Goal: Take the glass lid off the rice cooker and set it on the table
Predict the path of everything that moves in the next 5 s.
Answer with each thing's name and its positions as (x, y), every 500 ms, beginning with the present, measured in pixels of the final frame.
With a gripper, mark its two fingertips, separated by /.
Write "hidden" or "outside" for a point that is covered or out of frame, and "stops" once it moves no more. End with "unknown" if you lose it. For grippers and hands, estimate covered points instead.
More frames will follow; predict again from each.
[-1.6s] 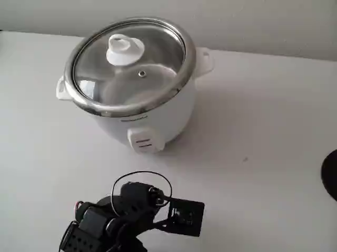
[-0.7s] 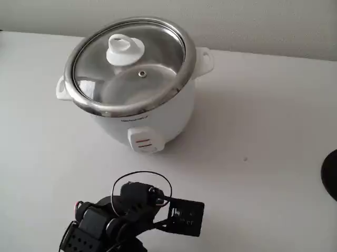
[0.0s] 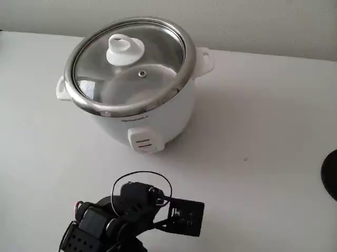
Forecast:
glass lid with white knob: (130, 64) (130, 64) (130, 64) (130, 64) (130, 64) (130, 64) (130, 64) (130, 64) (123, 56) (124, 49) (198, 100)
gripper: (171, 193)/(171, 193) (171, 193)/(171, 193) (172, 191)/(171, 190) (193, 165)/(181, 161) (144, 75)/(118, 74) (114, 37)/(87, 37) (118, 32)/(92, 32) (130, 22)/(114, 22) (128, 12)/(128, 12) outside (204, 31)/(204, 31)

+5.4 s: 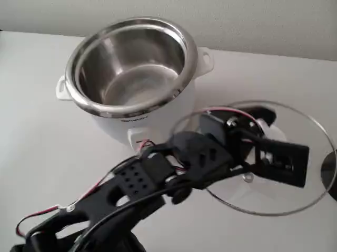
glass lid with white knob: (267, 158) (253, 172) (245, 168) (242, 165) stops
gripper: (286, 104)/(286, 104) (269, 144)/(269, 144) (254, 139)/(251, 138) (239, 152)/(227, 148) (201, 140)/(199, 139) (160, 175)/(160, 175) (164, 190)/(164, 190) stops

